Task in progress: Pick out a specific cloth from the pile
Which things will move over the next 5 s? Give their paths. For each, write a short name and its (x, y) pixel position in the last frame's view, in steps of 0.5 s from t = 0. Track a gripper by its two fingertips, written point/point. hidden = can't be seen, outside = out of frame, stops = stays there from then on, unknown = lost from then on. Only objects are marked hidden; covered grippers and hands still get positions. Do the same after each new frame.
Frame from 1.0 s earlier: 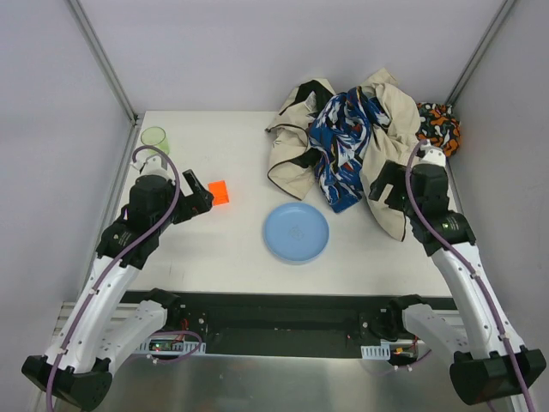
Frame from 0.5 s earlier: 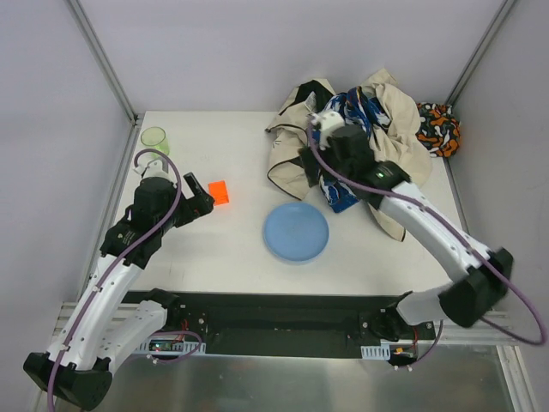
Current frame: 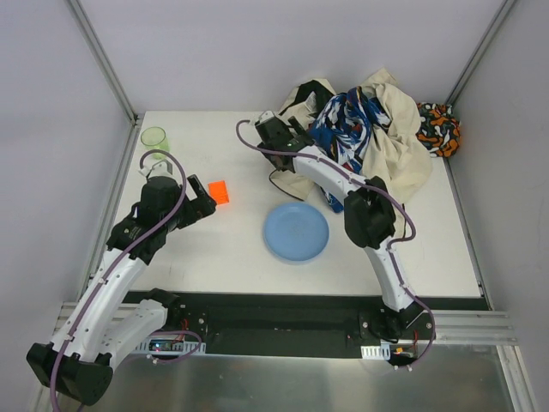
teal cloth: hidden hidden hidden (331, 167) (331, 167) (331, 167) (335, 170) (338, 172) (335, 147) (268, 142) (222, 104)
beige cloth with black lining: (353, 148) (358, 144) (361, 142) (359, 142) (375, 136) (381, 143) (383, 144) (383, 144) (385, 144) (380, 144) (379, 144)
blue patterned cloth: (345, 144) (352, 142) (355, 142) (357, 147) (383, 150) (382, 159) (383, 160) (383, 161) (384, 161) stops
pink patterned cloth: hidden hidden hidden hidden (301, 133) (301, 133) (301, 133) (301, 133) (309, 146) (306, 139) (305, 139)
left gripper: (193, 175)/(170, 177) (192, 178)/(169, 179) (194, 175)/(171, 176) (204, 156)/(181, 161) (242, 120)/(222, 123) (327, 131)/(312, 131) (336, 147)/(322, 152) (333, 164)/(329, 164) (331, 120)/(328, 119) (265, 57)/(262, 56) (205, 8)/(202, 7)
right gripper: (293, 118)/(283, 135) (310, 103)/(298, 118) (317, 101)/(310, 107) (325, 135)/(320, 136) (389, 112)/(385, 110) (392, 128)/(389, 124) (395, 133)/(392, 130) (395, 133)/(392, 130) (397, 134)/(394, 130) (401, 137)/(397, 134) (400, 138)/(396, 134)

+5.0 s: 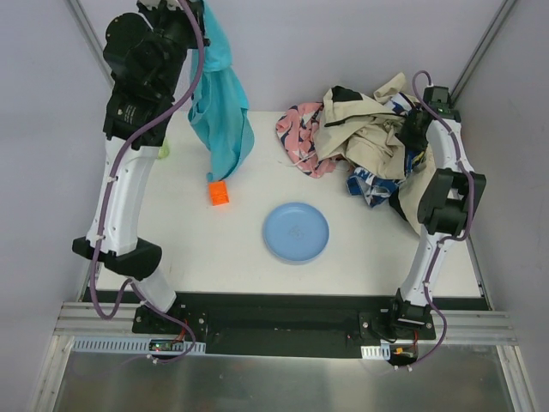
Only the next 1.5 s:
teal cloth: (220, 103) (221, 123) (227, 140) (228, 147)
left gripper: (203, 7)/(200, 5) (205, 36)/(202, 36) (212, 86)/(205, 87) (197, 77)/(178, 82)
right gripper: (400, 138)/(396, 134) (400, 134)/(412, 142) (405, 147)/(420, 156) (408, 150)/(425, 161)

